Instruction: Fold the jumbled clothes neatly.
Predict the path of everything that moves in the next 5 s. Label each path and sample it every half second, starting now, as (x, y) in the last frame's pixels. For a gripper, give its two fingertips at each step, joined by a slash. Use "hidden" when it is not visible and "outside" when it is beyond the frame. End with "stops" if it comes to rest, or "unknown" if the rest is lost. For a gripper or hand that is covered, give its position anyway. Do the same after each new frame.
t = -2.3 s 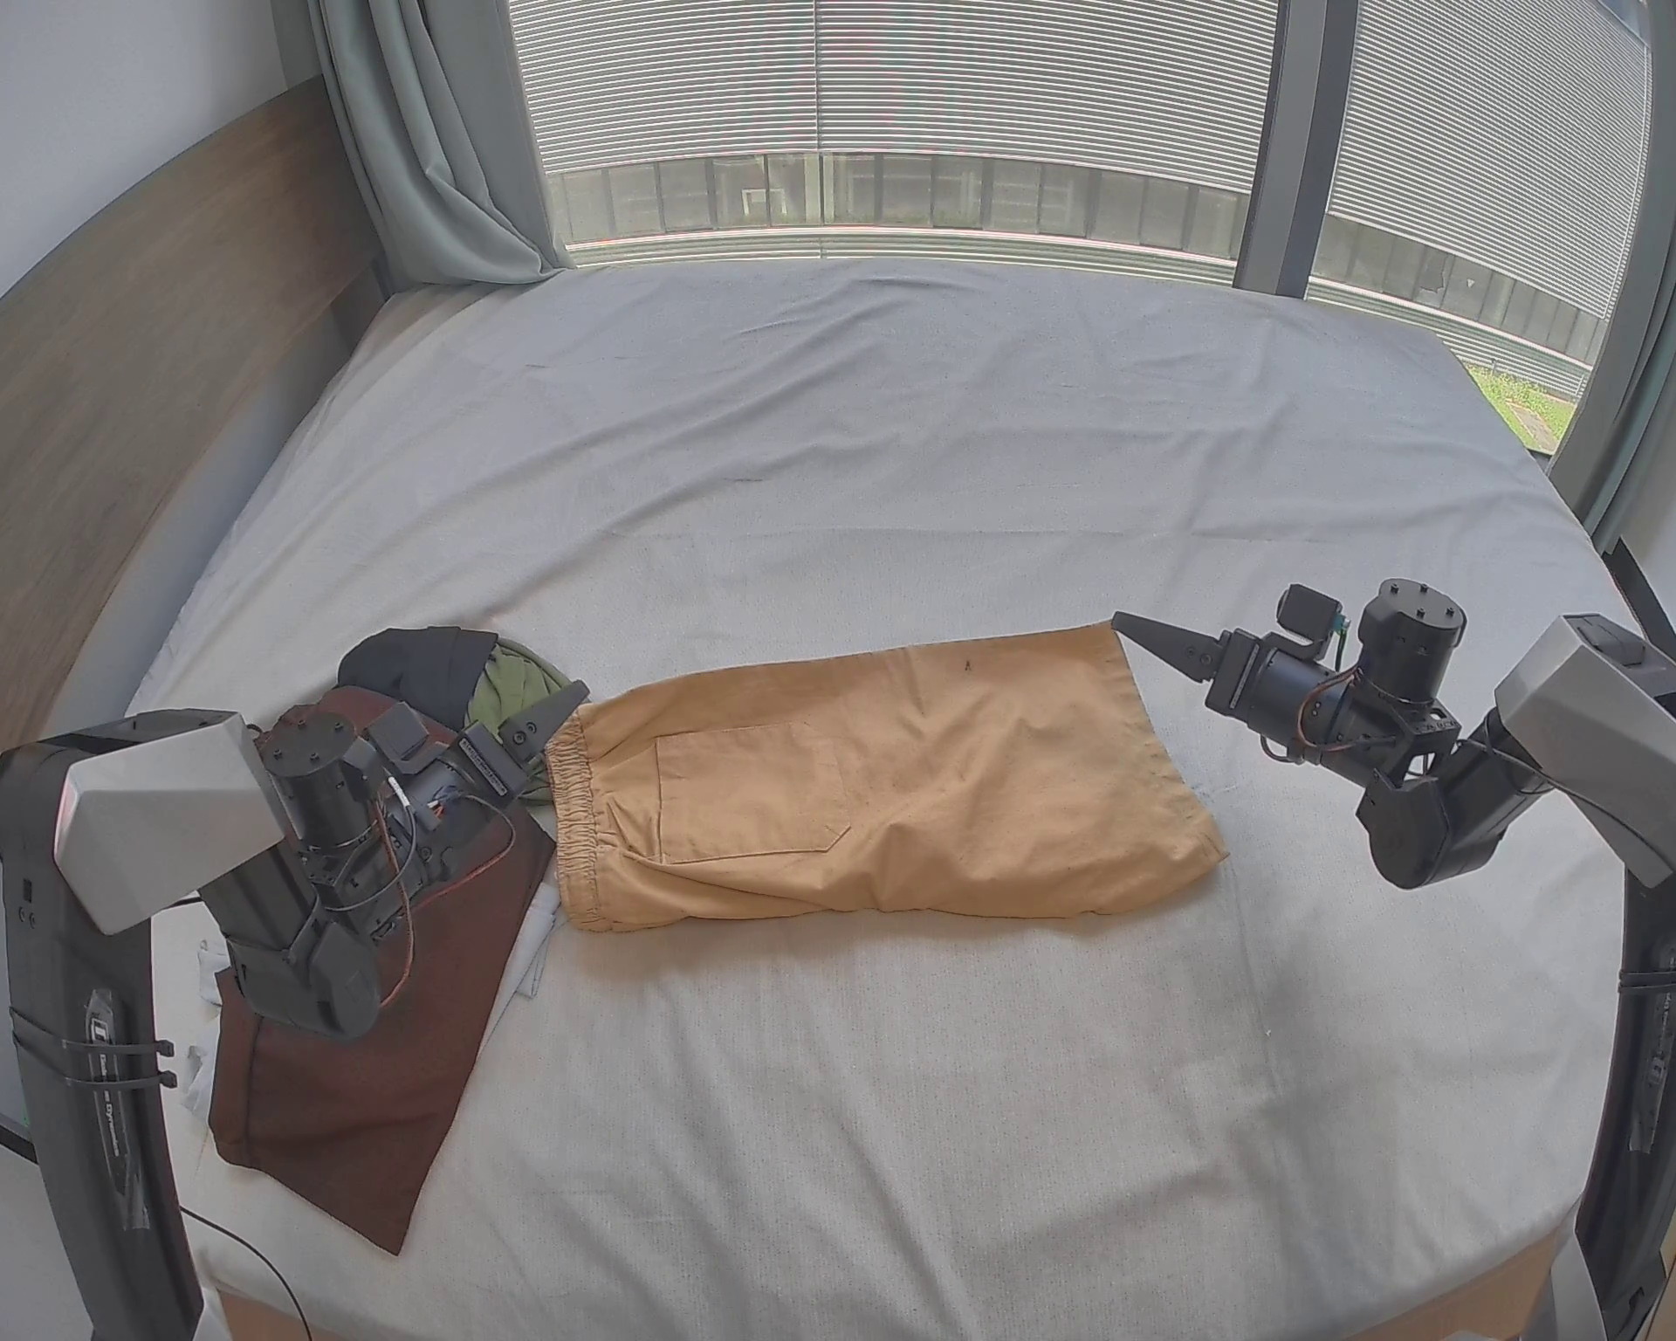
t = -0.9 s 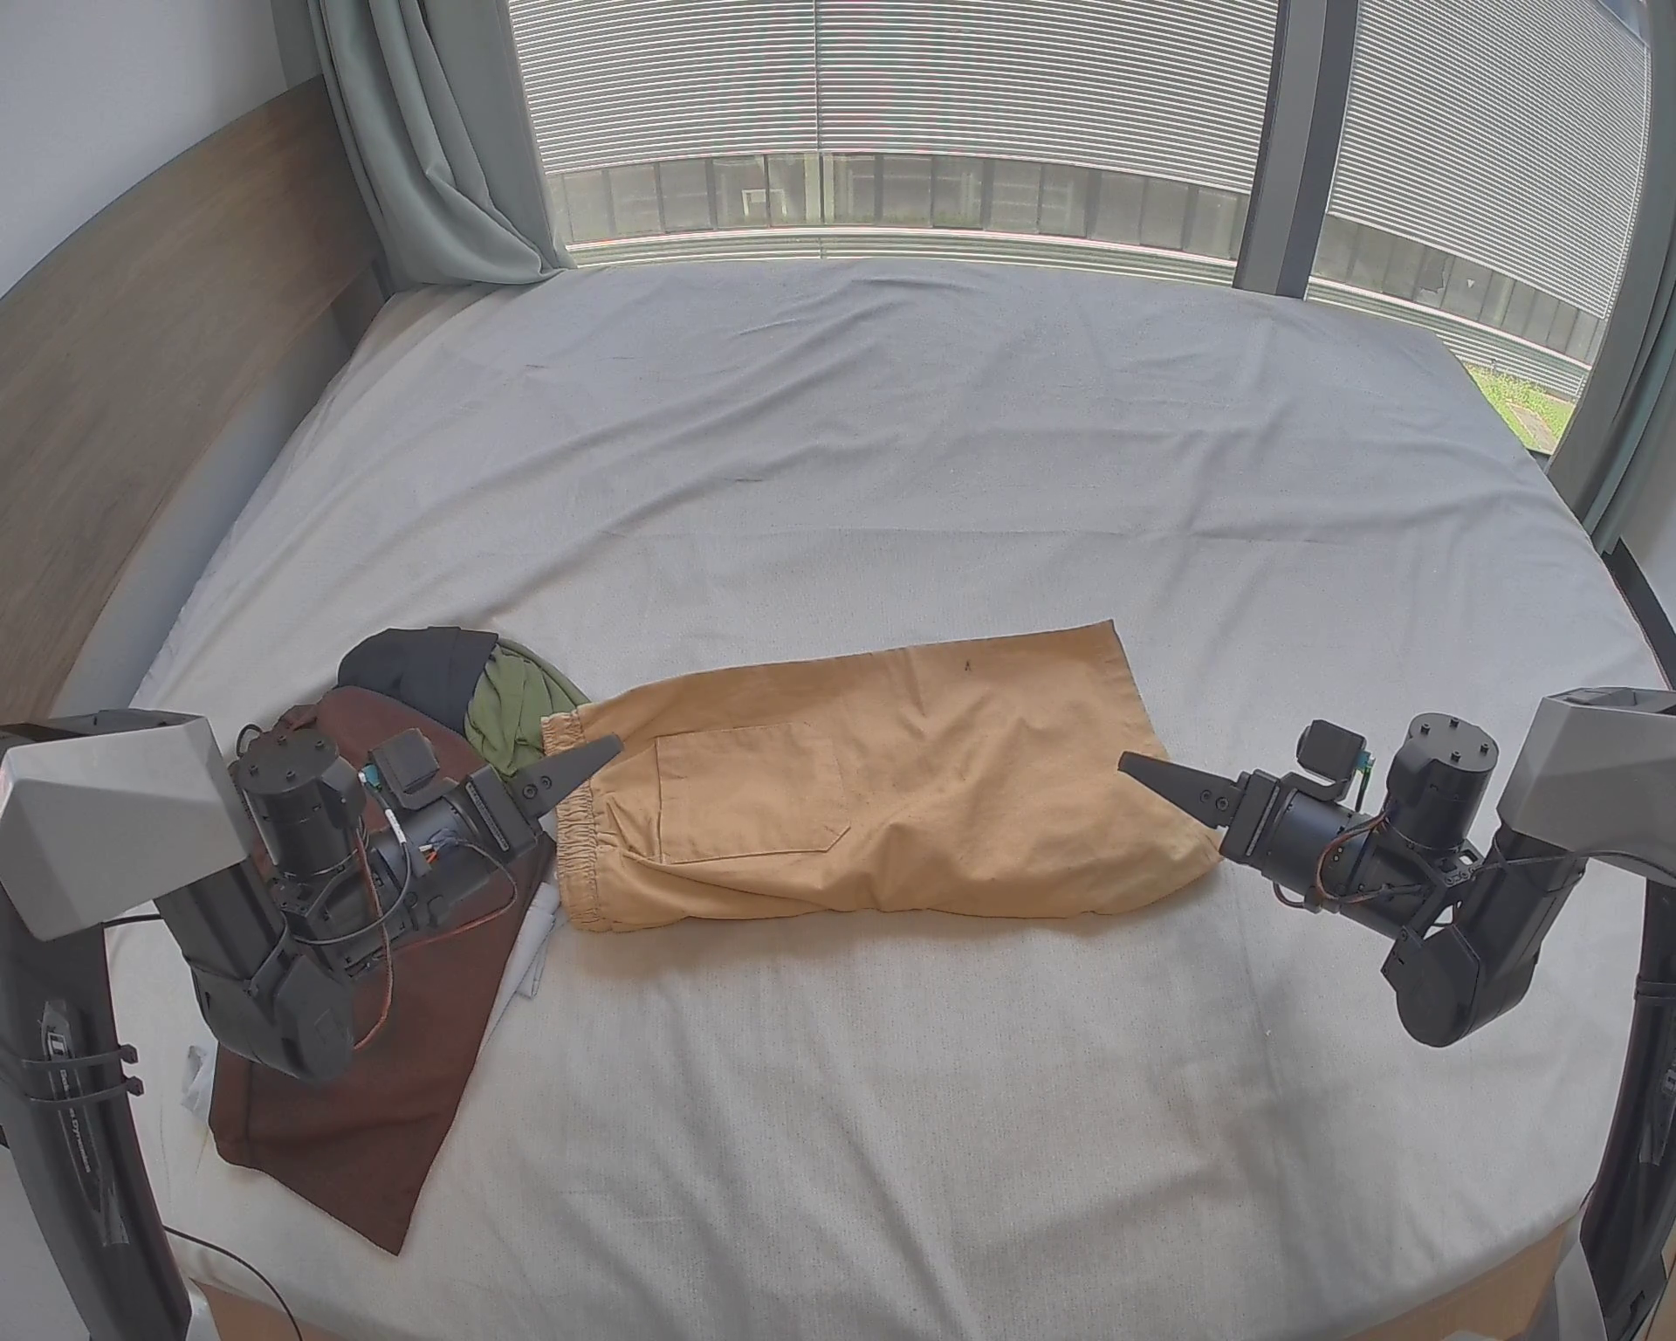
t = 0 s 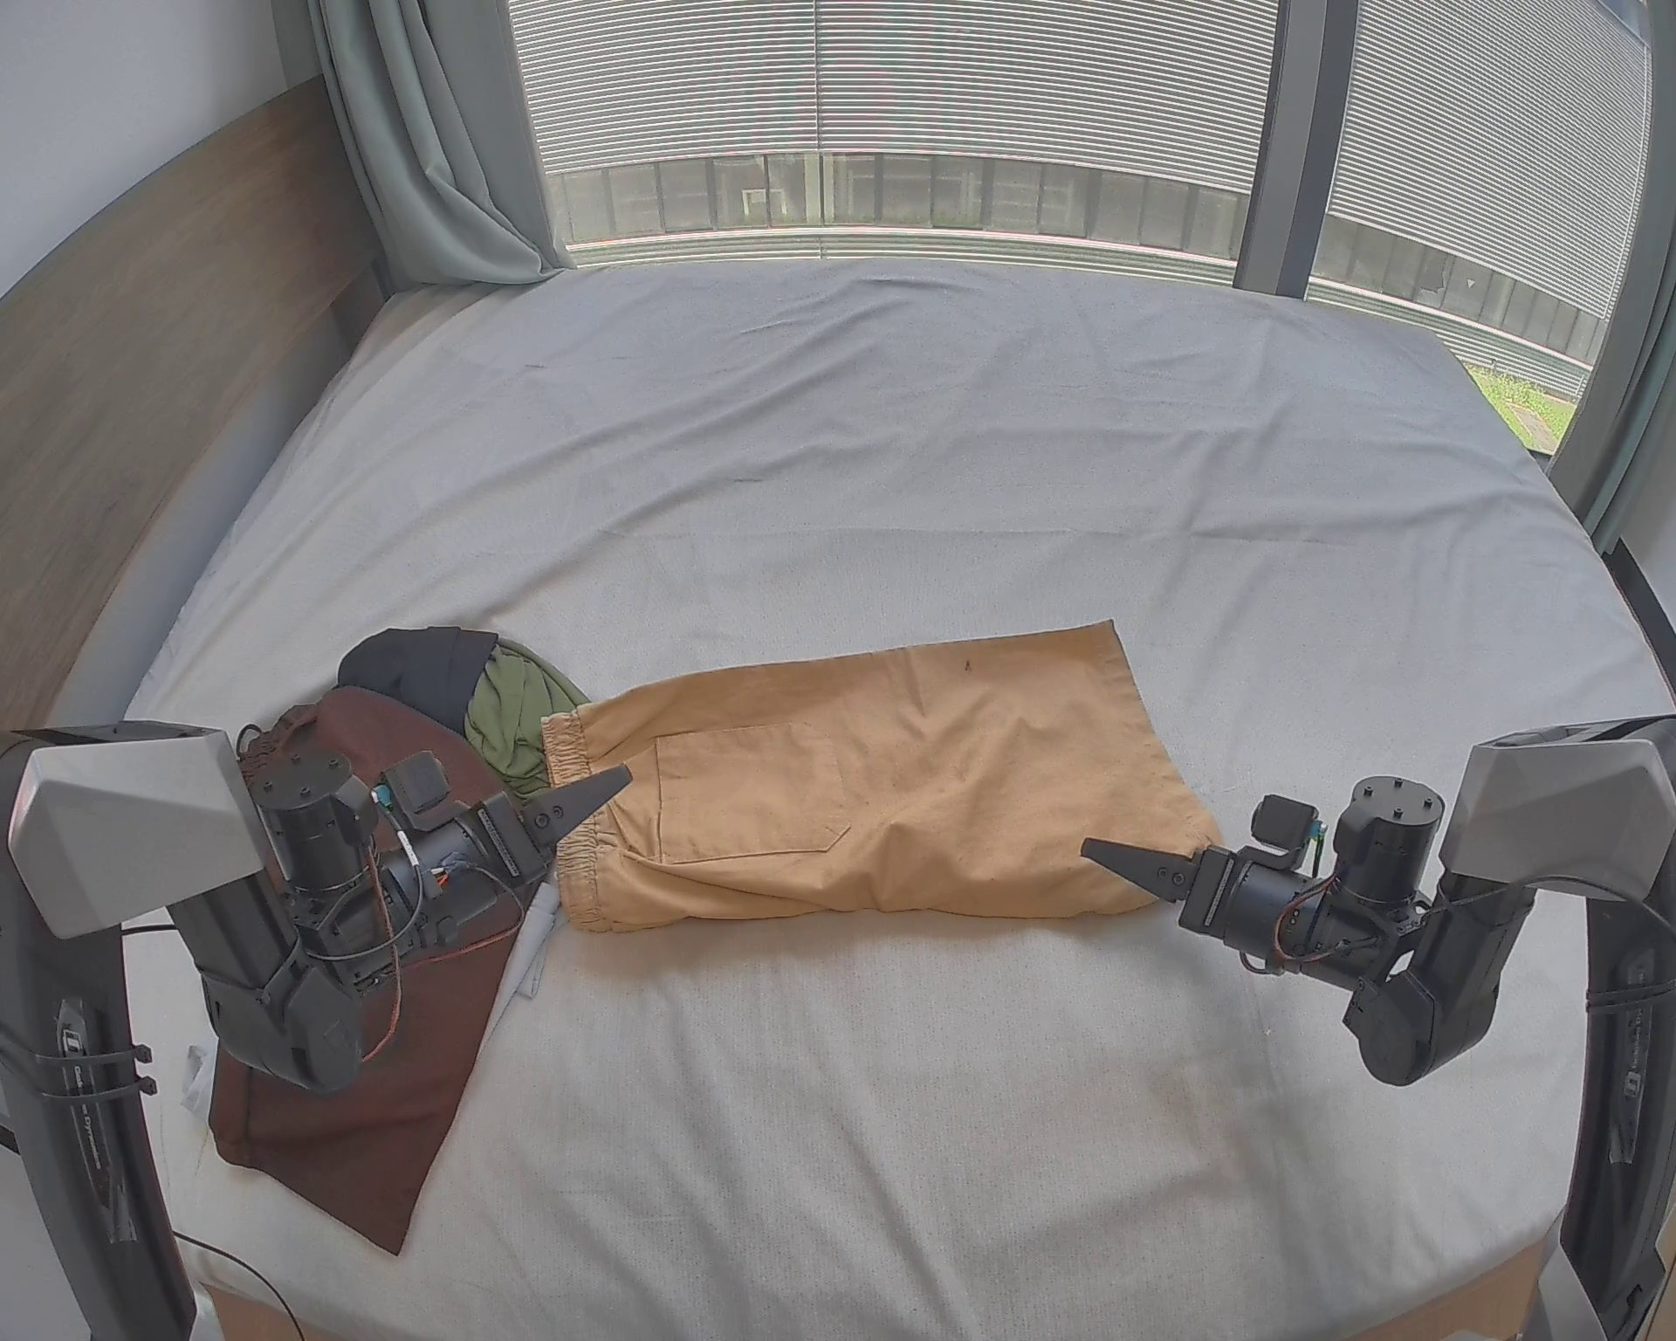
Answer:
tan shorts: (885, 780) (885, 780) (885, 780) (885, 780) (885, 780) (887, 783) (898, 810) (926, 859) (957, 911) (969, 927) (969, 927)
robot's left gripper: (568, 810)/(627, 779) (564, 808)/(623, 776) (563, 807)/(621, 775) (563, 807)/(621, 775) (563, 807)/(621, 776) (564, 810)/(623, 779) (567, 815)/(632, 803) (566, 815)/(629, 806) (564, 800)/(633, 808) (575, 816)/(641, 831) (574, 811)/(640, 826)
robot's right gripper: (1088, 841)/(1136, 858) (1065, 889)/(1115, 905) (1038, 896)/(1093, 911) (997, 865)/(1054, 888) (998, 853)/(1047, 876) (1023, 872)/(1027, 874) (1028, 911)/(1033, 913) (1063, 956)/(1068, 957) (1107, 1030)/(1113, 1030) (1124, 1032)/(1130, 1033) (1084, 1074)/(1162, 1068)

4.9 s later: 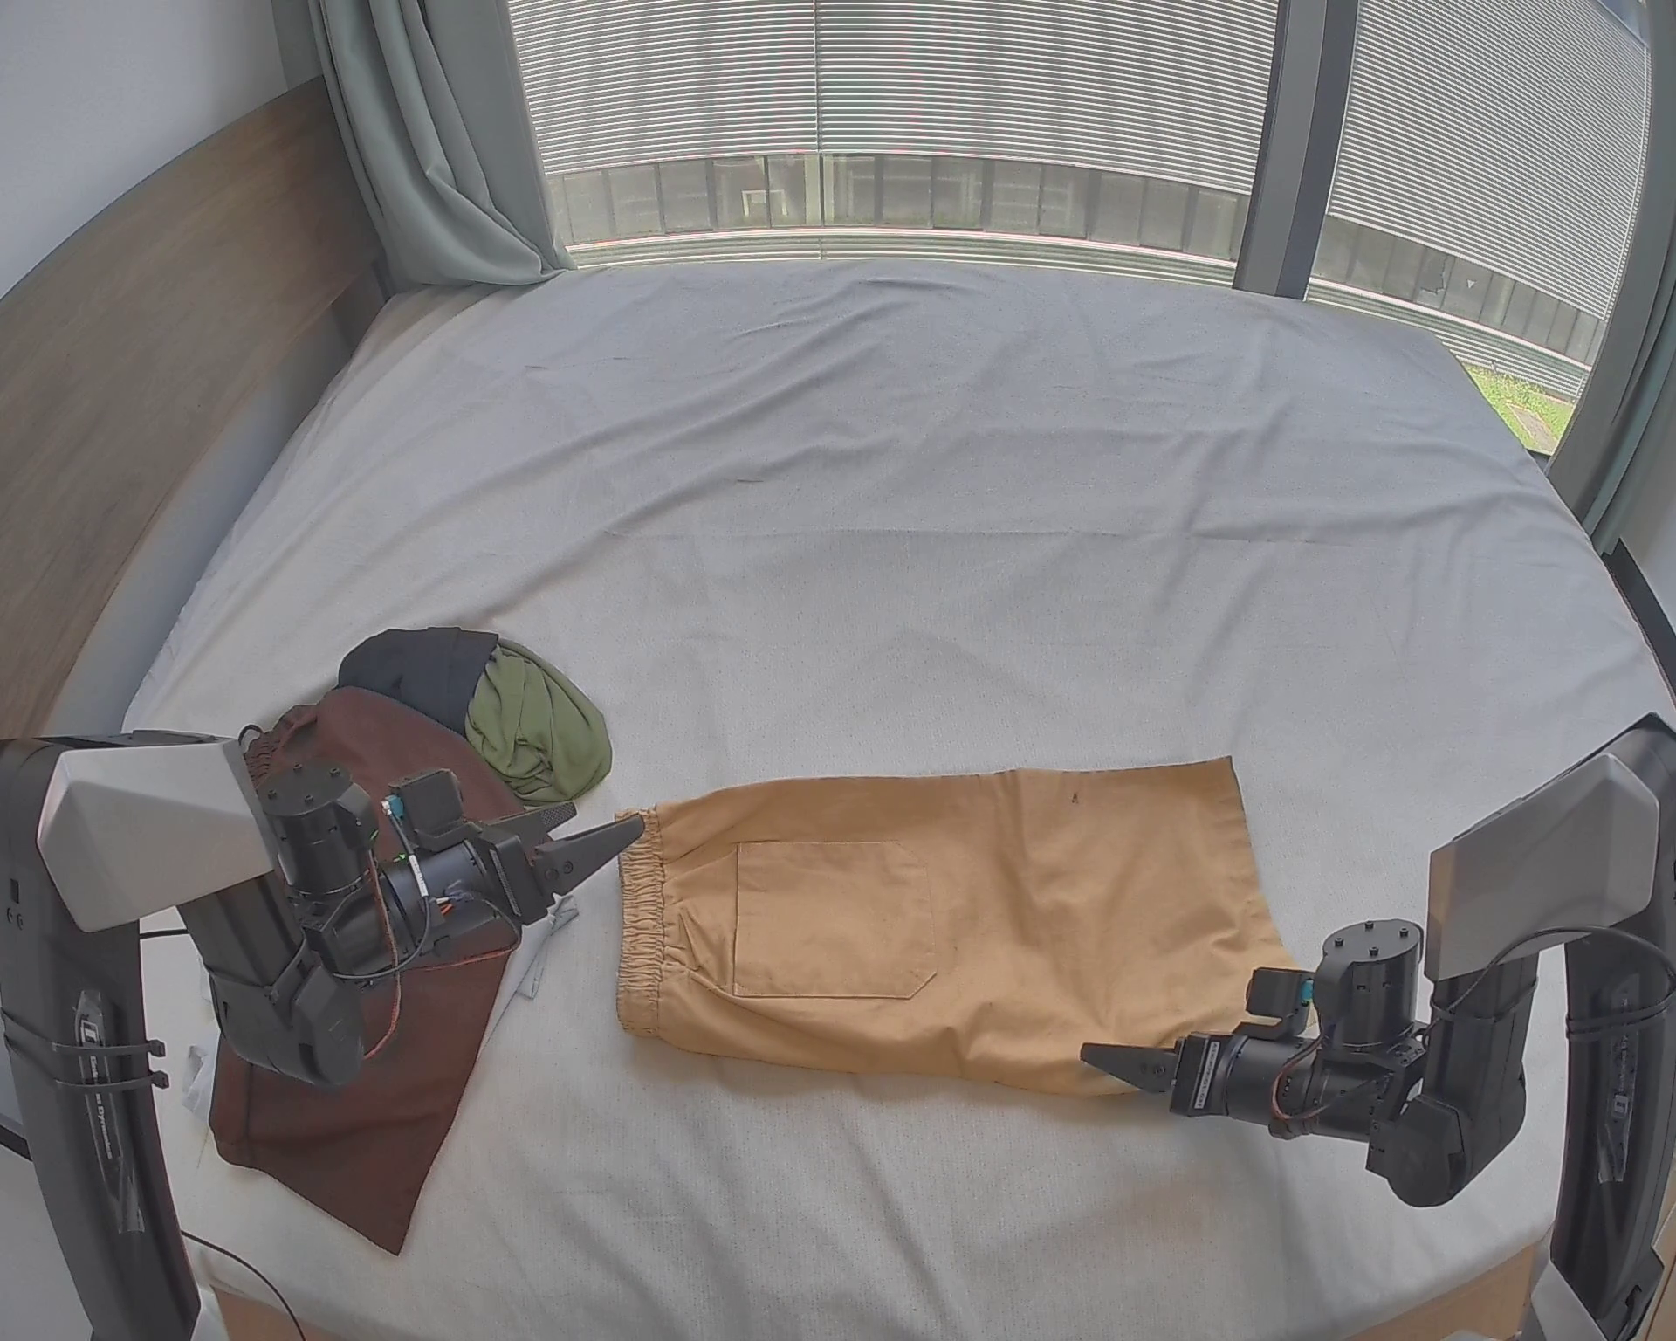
robot's left gripper: (575, 811)/(640, 826) (573, 807)/(639, 824) (574, 806)/(640, 824) (573, 807)/(640, 825) (565, 812)/(630, 828) (563, 818)/(626, 835) (573, 859)/(628, 850) (603, 918)/(667, 906) (643, 953)/(701, 925) (662, 952)/(720, 913) (676, 952)/(724, 919)
robot's right gripper: (1087, 1046)/(1166, 1047) (1090, 1151)/(1148, 1117) (1126, 1063)/(1180, 1038) (1138, 1030)/(1203, 1021) (1134, 1040)/(1197, 1019) (1143, 980)/(1202, 949) (1137, 966)/(1198, 933) (1135, 963)/(1197, 929) (1129, 974)/(1190, 940) stops

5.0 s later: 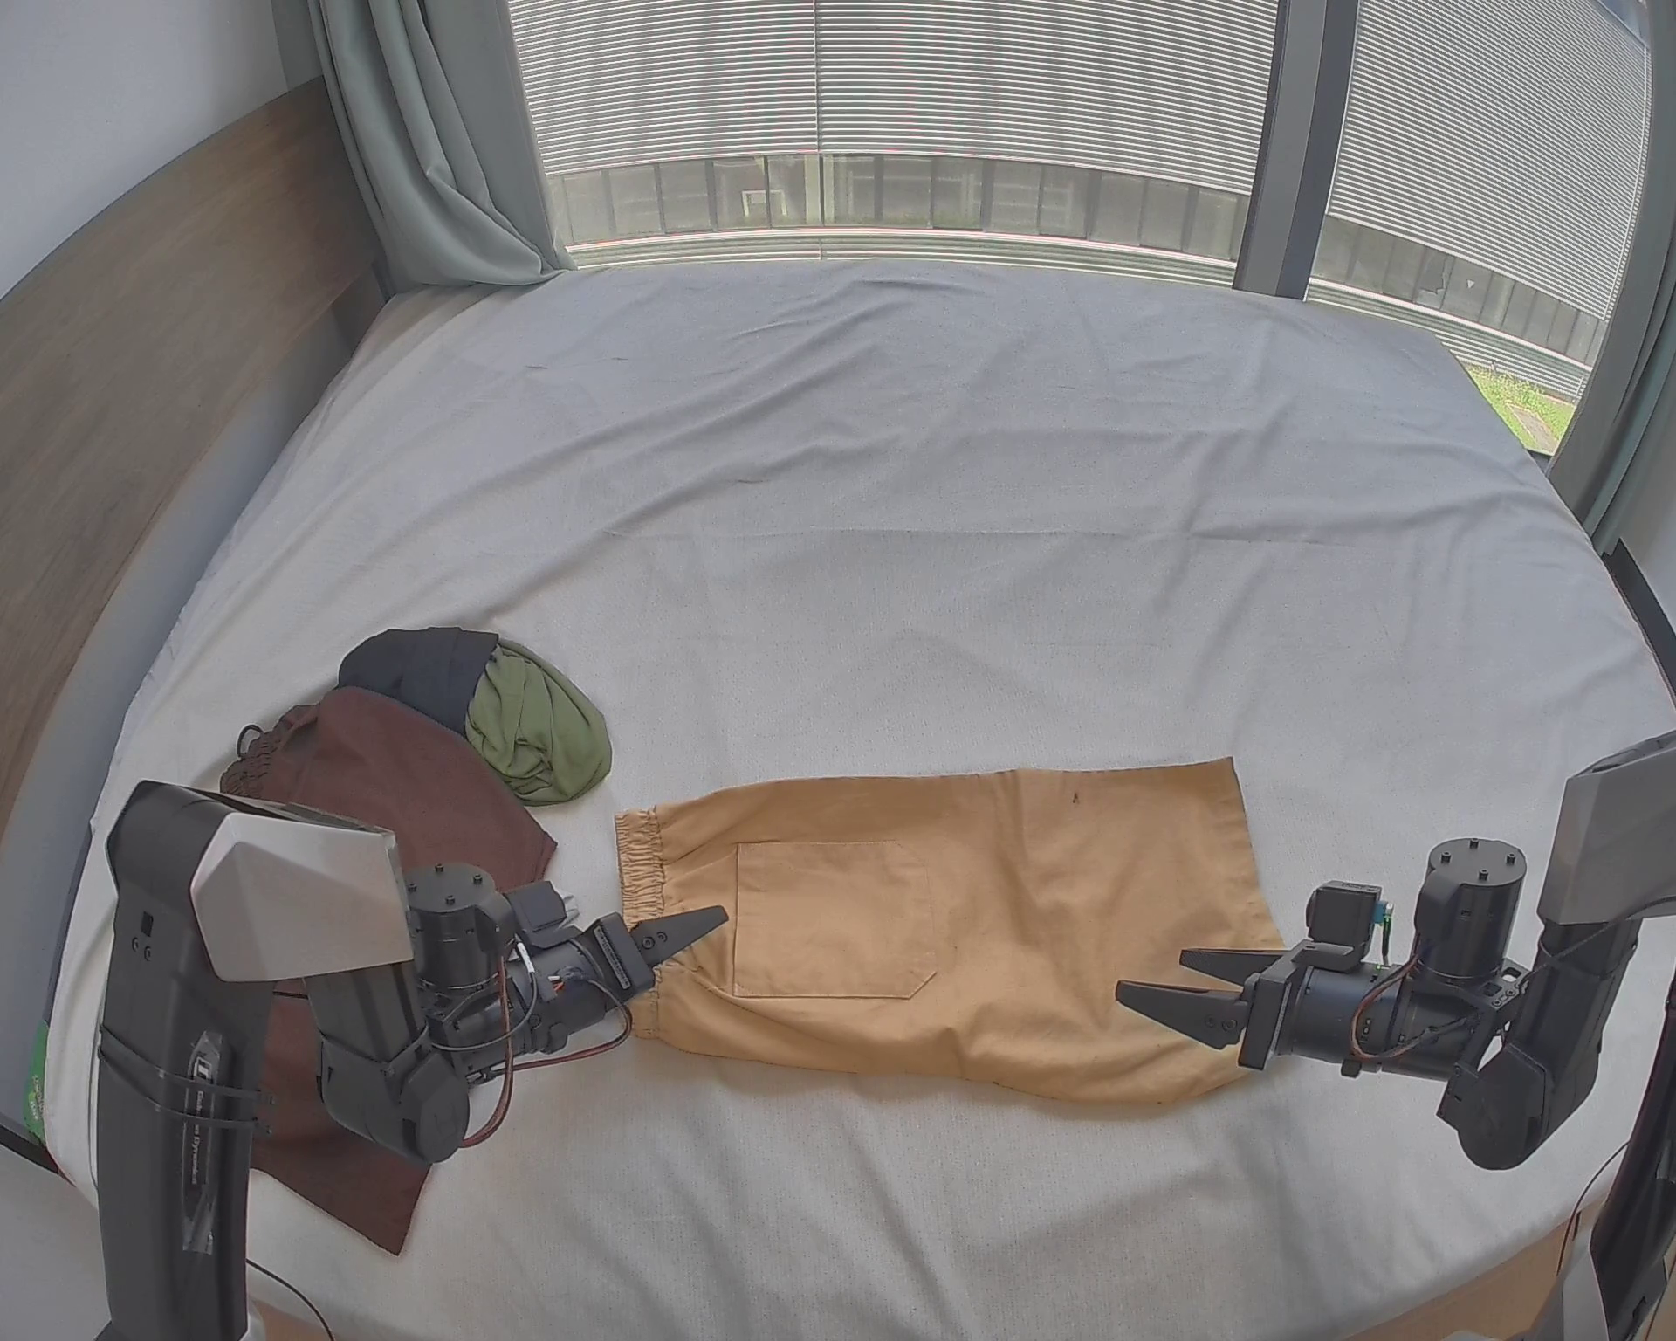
tan shorts: (969, 927) (969, 927) (959, 927) (935, 930) (890, 935) (848, 932) (862, 934) (877, 936) (892, 938) (911, 938) (923, 937)
robot's left gripper: (676, 952)/(724, 919) (692, 938)/(700, 933) (678, 928)/(685, 923) (656, 922)/(662, 917) (606, 903)/(612, 899) (556, 882)/(560, 877) (551, 885)/(555, 881) (601, 876)/(605, 872) (660, 870)/(666, 866) (734, 870)/(740, 867) (773, 856)/(780, 852)
robot's right gripper: (1121, 984)/(1184, 951) (1119, 983)/(1185, 954) (1113, 992)/(1179, 963) (1109, 998)/(1175, 968) (1106, 1000)/(1173, 969) (1107, 998)/(1174, 967) (1103, 1002)/(1169, 969) (1096, 1013)/(1163, 975) stops

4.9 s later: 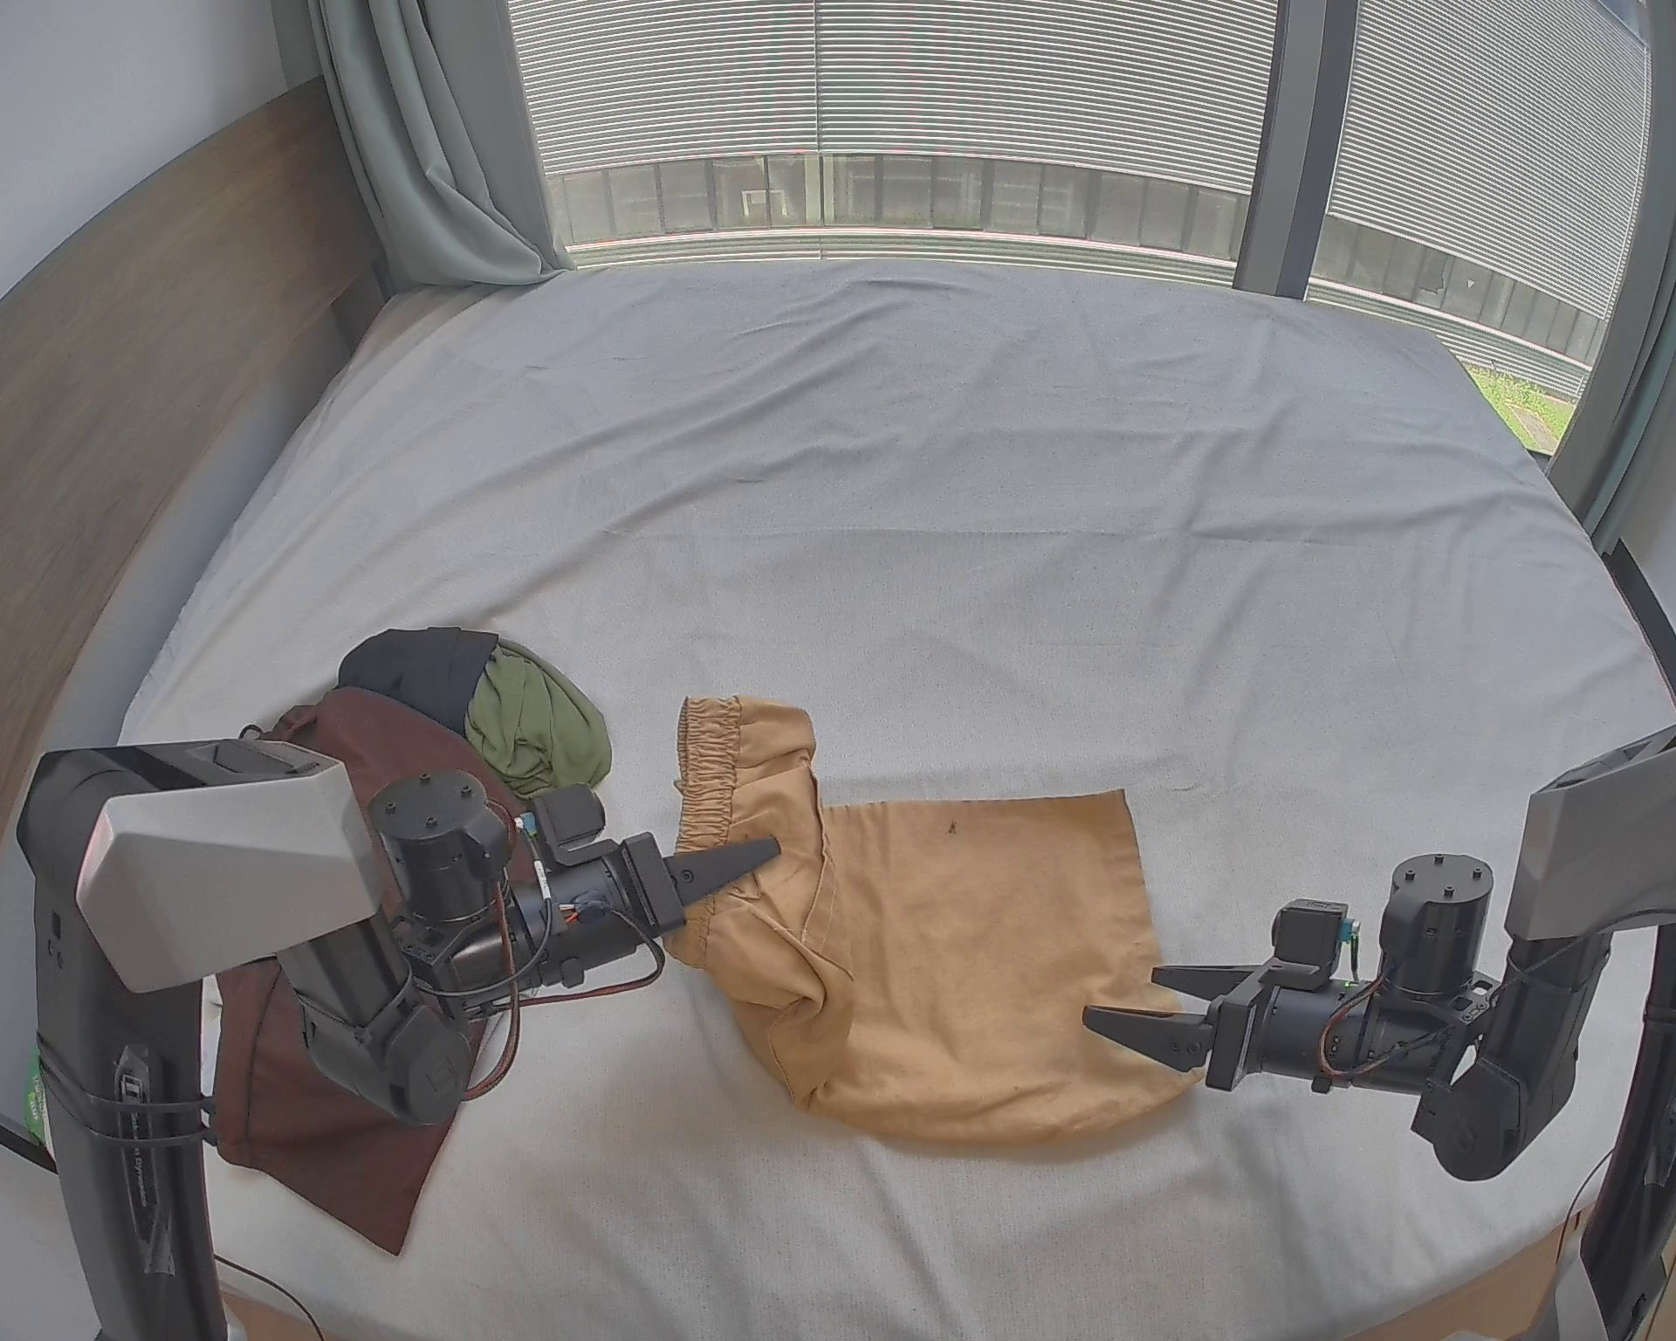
tan shorts: (922, 938) (930, 935) (951, 932) (968, 938) (986, 944) (996, 954) (1000, 962) (1009, 972) stops
robot's left gripper: (769, 854)/(775, 850) (794, 839)/(801, 835) (850, 823)/(857, 819) (902, 819)/(908, 813) (968, 857)/(976, 853) (1003, 903)/(1011, 899) (1010, 917)/(1024, 911) (980, 909)/(1043, 877) (915, 858)/(978, 827) (771, 835)/(830, 805) (656, 854)/(707, 838)
robot's right gripper: (1088, 1009)/(1156, 969) (1097, 987)/(1164, 949) (1107, 960)/(1172, 922) (1116, 936)/(1181, 901) (1126, 913)/(1191, 881) (1127, 904)/(1192, 872) (1126, 904)/(1192, 873) (1124, 908)/(1190, 876) (1102, 945)/(1169, 910) (1061, 1002)/(1131, 966) (1062, 1044)/(1140, 1011)

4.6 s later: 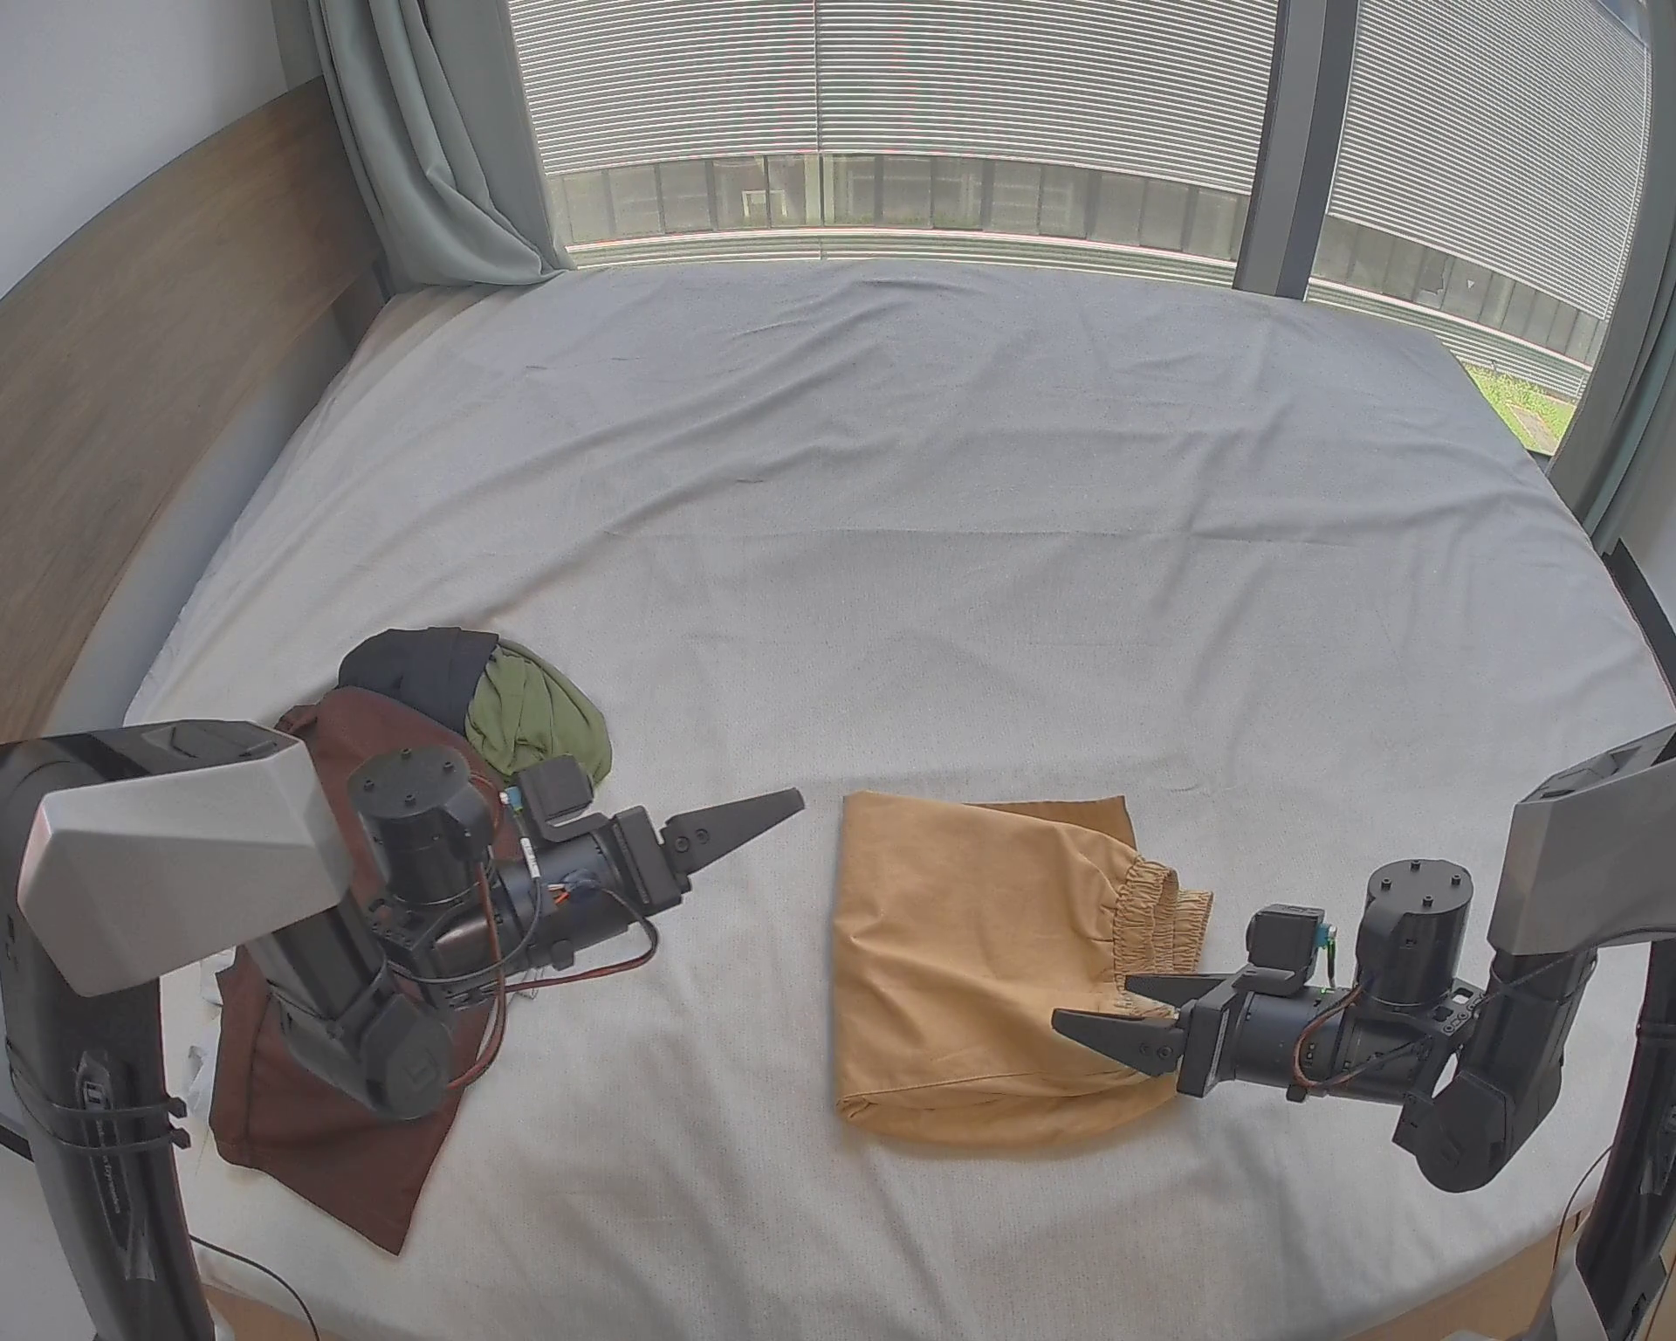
robot's left gripper: (743, 836)/(798, 806) (651, 860)/(705, 851) (645, 908)/(713, 941) (629, 909)/(703, 980) (631, 935)/(699, 1014) (634, 945)/(703, 1024) stops
robot's right gripper: (1058, 1011)/(1129, 976) (1066, 1062)/(1144, 1028) (1064, 1096)/(1143, 1061) (1072, 1091)/(1150, 1053) (1119, 1069)/(1196, 1037) (1123, 1079)/(1200, 1054) (1107, 1073)/(1182, 1054) (1084, 1053)/(1157, 1044) (1099, 1055)/(1131, 1051) (1096, 1056)/(1111, 1053) (1090, 1066)/(1104, 1058)

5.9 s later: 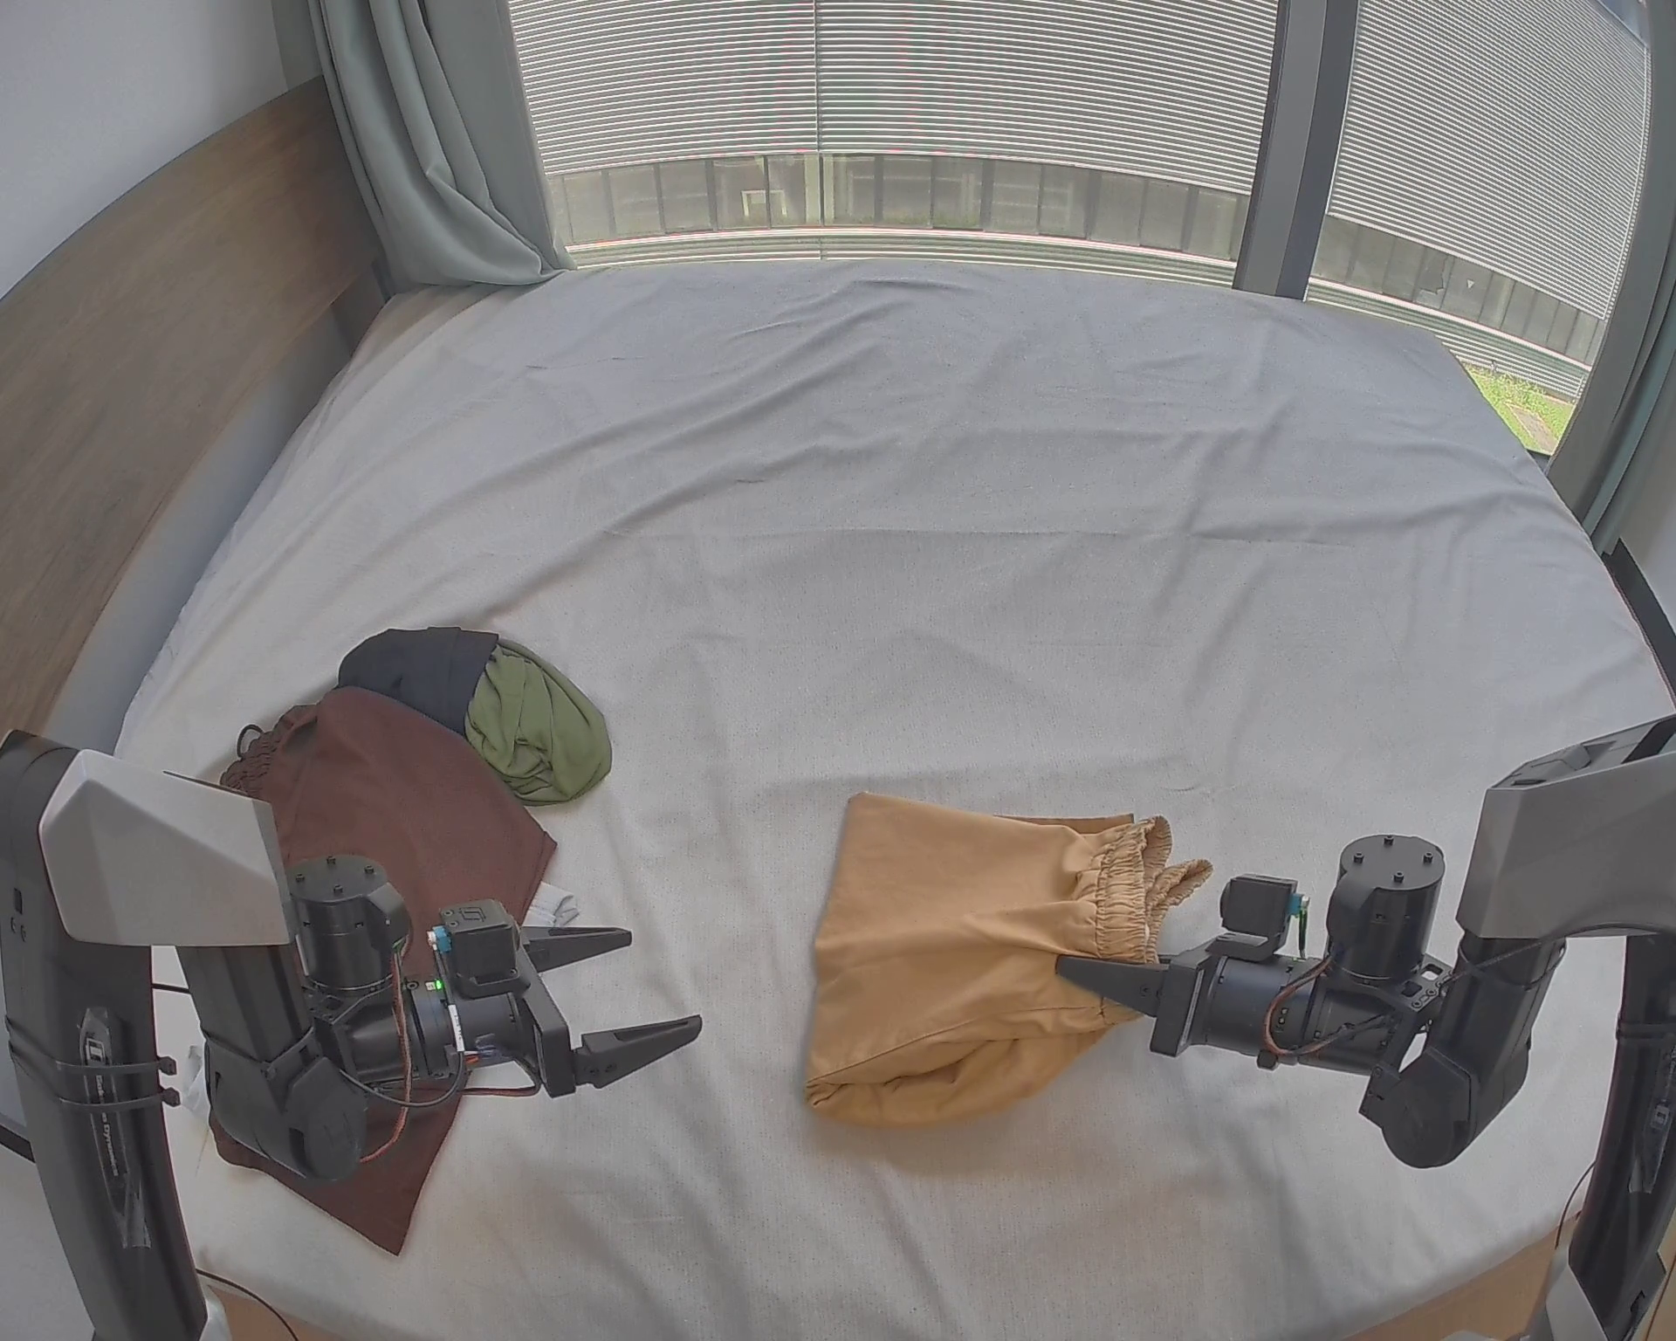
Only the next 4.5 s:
tan shorts: (979, 951) (966, 930) (951, 880) (955, 804) (958, 732) (953, 671) (948, 610) (941, 606) (952, 564) (938, 600)
robot's left gripper: (631, 941)/(697, 1026) (625, 931)/(691, 1015) stops
robot's right gripper: (1062, 959)/(1076, 954) (1049, 913)/(1062, 911) (1030, 834)/(1041, 836) (1024, 736)/(1033, 742) (1043, 667)/(1050, 674) (1028, 595)/(1036, 604) (1010, 541)/(1018, 551) (998, 548)/(1006, 558) (1016, 456)/(1024, 468) (992, 578)/(999, 589)

